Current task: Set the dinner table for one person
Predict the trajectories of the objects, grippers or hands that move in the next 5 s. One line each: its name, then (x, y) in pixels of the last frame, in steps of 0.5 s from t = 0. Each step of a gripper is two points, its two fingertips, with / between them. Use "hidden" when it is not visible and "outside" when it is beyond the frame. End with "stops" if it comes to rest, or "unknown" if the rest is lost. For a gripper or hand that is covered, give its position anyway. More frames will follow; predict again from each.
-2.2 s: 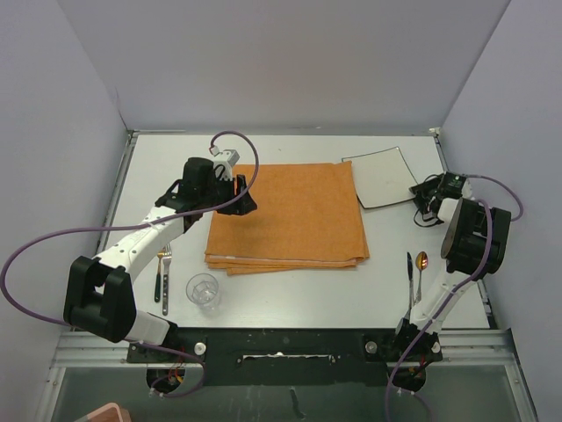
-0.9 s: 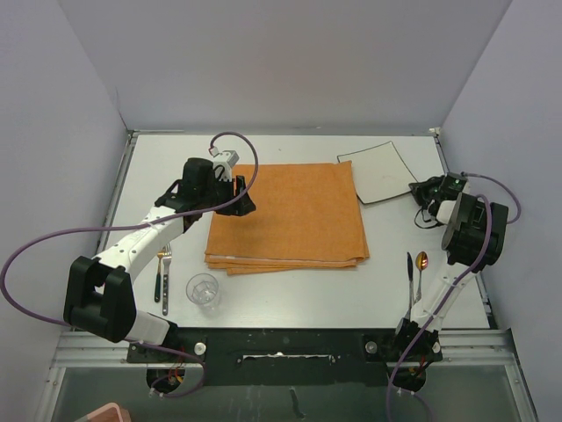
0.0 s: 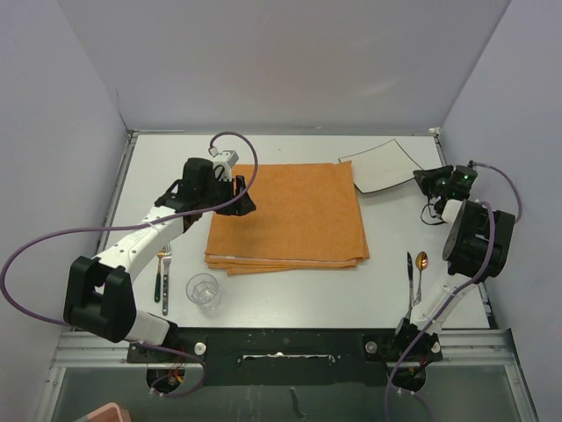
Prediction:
white square plate: (380, 166) (390, 166) (390, 169) (386, 171) (385, 172) (385, 173) (385, 173) (385, 171) (382, 164) (345, 159) (309, 179)
robot's left gripper: (241, 205)/(255, 207) (246, 211)/(258, 211) (290, 190)/(299, 186) (335, 176)/(341, 169) (352, 189)/(357, 180) (352, 189)/(357, 180) (357, 195)/(363, 186) (361, 194)/(362, 192) (356, 188)/(357, 187) (318, 182)/(321, 181) (275, 209)/(281, 208)
robot's right gripper: (417, 172)/(418, 175) (427, 170)/(428, 174) (425, 177)/(426, 180) (418, 178)/(419, 182) (418, 180)/(418, 183) (416, 182)/(416, 185) (414, 184)/(415, 187) (413, 189)/(413, 192) (410, 186)/(410, 189) (373, 184)/(375, 188) (334, 204)/(336, 207)

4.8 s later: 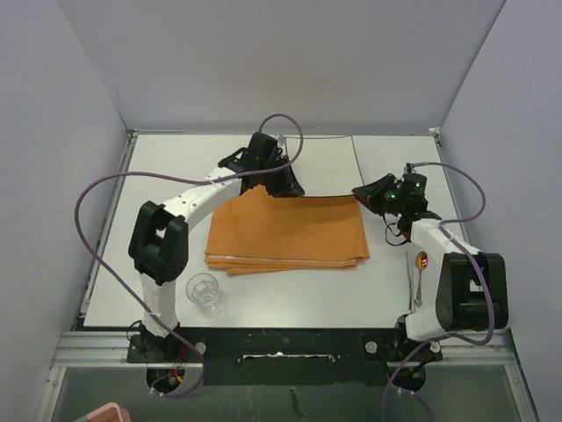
white square plate: (324, 167) (293, 193) (280, 203) stops
robot's left gripper: (298, 195)/(302, 193) (259, 221)/(264, 220) (263, 217)/(265, 217) (245, 211)/(254, 210) (212, 210)/(226, 205) (219, 222)/(231, 214) (238, 227)/(247, 217) (251, 221)/(258, 212) (257, 216)/(259, 213) (254, 217)/(256, 214) (250, 216)/(252, 214)
robot's right gripper: (354, 192)/(356, 195) (317, 215)/(321, 217) (306, 230)/(309, 231) (293, 224)/(298, 225) (314, 178)/(322, 179) (321, 190)/(330, 192) (320, 201)/(330, 203) (318, 212)/(327, 214) (317, 216)/(325, 219) (316, 217)/(320, 218) (310, 225)/(315, 227)

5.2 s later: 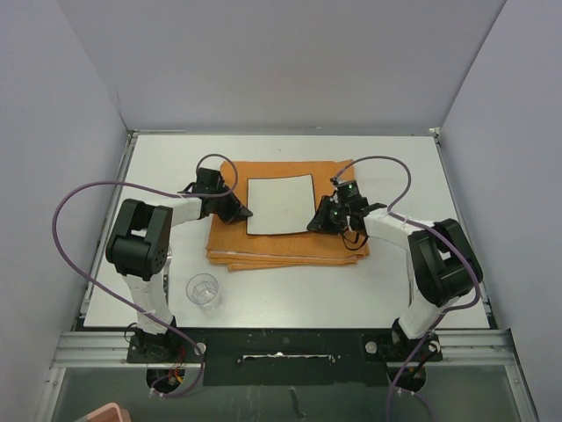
robot's left gripper: (250, 216)/(252, 214) (249, 216)/(252, 214) (245, 218)/(253, 214) (243, 213)/(252, 209) (243, 215)/(251, 212) (247, 216)/(255, 213) (241, 221)/(253, 217) (240, 223)/(255, 222) (223, 209)/(238, 206) (230, 207)/(244, 204) (232, 201)/(245, 198)
robot's right gripper: (309, 229)/(314, 230) (308, 233)/(313, 234) (303, 227)/(311, 228) (300, 225)/(313, 226) (300, 226)/(313, 226) (302, 230)/(315, 233) (288, 224)/(314, 228) (297, 199)/(325, 199) (322, 201)/(350, 200) (336, 213)/(338, 213) (334, 223)/(336, 223)

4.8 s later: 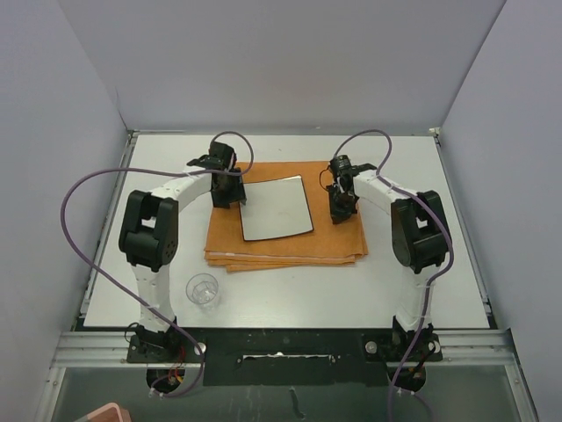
white square plate: (276, 209) (278, 209) (289, 206) (296, 205) (296, 206) (296, 206) (296, 206) (297, 206) (299, 206) stops
orange cloth placemat: (286, 215) (287, 215) (289, 213) (291, 212) (291, 212) (291, 212) (291, 212) (291, 212) (294, 212) (298, 212) (300, 212)
robot's left gripper: (230, 207)/(244, 203) (240, 201)/(251, 197) (256, 189)/(258, 188) (262, 195)/(269, 192) (262, 192)/(274, 191) (241, 166)/(243, 166) (241, 216)/(242, 216) (246, 216)/(247, 216) (250, 220)/(251, 220) (253, 222)/(254, 222) (255, 226)/(260, 226)
robot's right gripper: (335, 222)/(337, 222) (334, 223)/(336, 223) (336, 224)/(338, 224) (337, 225)/(339, 225) (338, 224)/(340, 225) (343, 223)/(345, 223) (345, 196)/(348, 196) (345, 200)/(347, 200) (345, 200)/(347, 201) (345, 197)/(347, 197) (345, 194)/(347, 194)

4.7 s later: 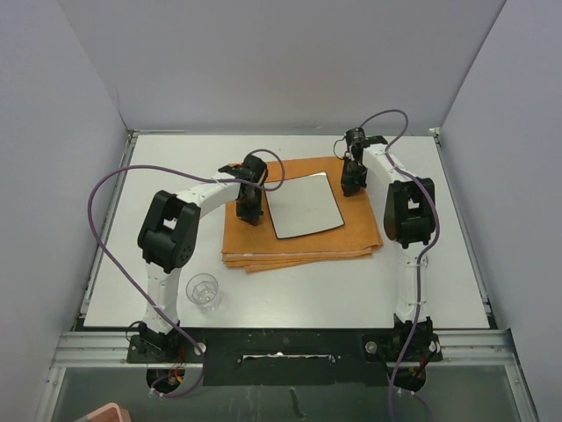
robot's left gripper: (255, 225)/(257, 225) (252, 227)/(258, 227) (243, 226)/(244, 226) (249, 223)/(251, 223) (251, 220)/(252, 219) (248, 214)/(259, 213) (232, 198)/(249, 196) (244, 224)/(258, 220) (249, 229)/(262, 224) (270, 232)/(279, 223) (273, 228)/(282, 220)
robot's right gripper: (345, 194)/(347, 195) (349, 184)/(351, 185) (358, 209)/(360, 209) (353, 221)/(355, 222) (351, 226)/(353, 226) (351, 220)/(354, 220) (351, 214)/(365, 220) (345, 231)/(351, 235) (347, 218)/(353, 224) (353, 215)/(359, 220) (354, 217)/(359, 222)

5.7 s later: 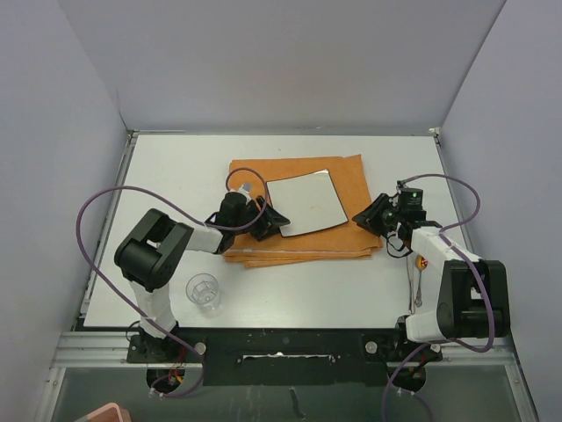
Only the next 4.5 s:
robot's left gripper: (281, 229)/(289, 221) (282, 231)/(288, 224) (283, 227)/(285, 226) (278, 215)/(280, 214) (269, 224)/(271, 223) (257, 230)/(270, 227) (241, 202)/(253, 199) (257, 207)/(267, 203) (265, 206)/(273, 201) (273, 206)/(280, 202)

